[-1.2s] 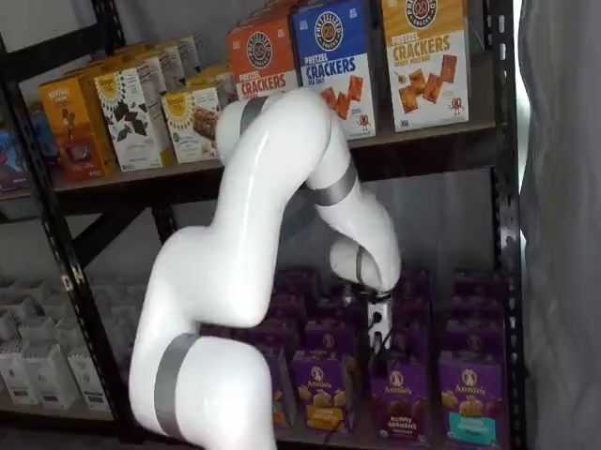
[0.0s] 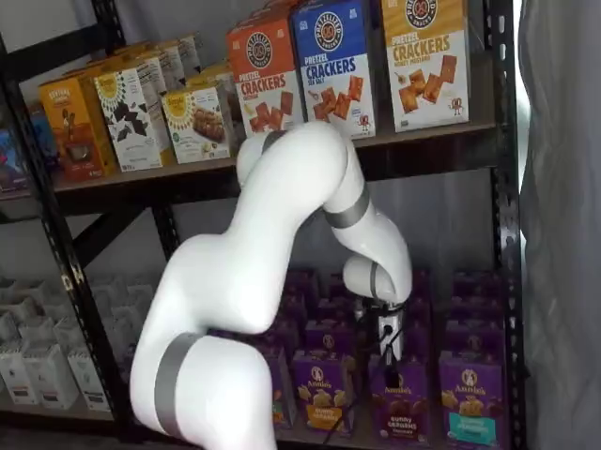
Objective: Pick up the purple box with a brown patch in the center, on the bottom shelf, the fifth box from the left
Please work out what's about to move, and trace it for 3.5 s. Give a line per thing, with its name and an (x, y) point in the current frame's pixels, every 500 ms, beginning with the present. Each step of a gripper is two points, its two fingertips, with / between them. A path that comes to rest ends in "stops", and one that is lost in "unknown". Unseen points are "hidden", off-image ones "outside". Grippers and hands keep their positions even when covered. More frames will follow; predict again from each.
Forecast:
purple chocolate Bunny Grahams box: (400, 399) (400, 399) (400, 399) (400, 399) (400, 399) (400, 399) (393, 401) (385, 402)
gripper: (392, 382)/(395, 352) (392, 389)/(395, 359) (391, 387)/(394, 364) (390, 385)/(392, 366) (389, 385)/(391, 371) (390, 384)/(391, 374) (385, 384)/(386, 374) (375, 386)/(376, 376)

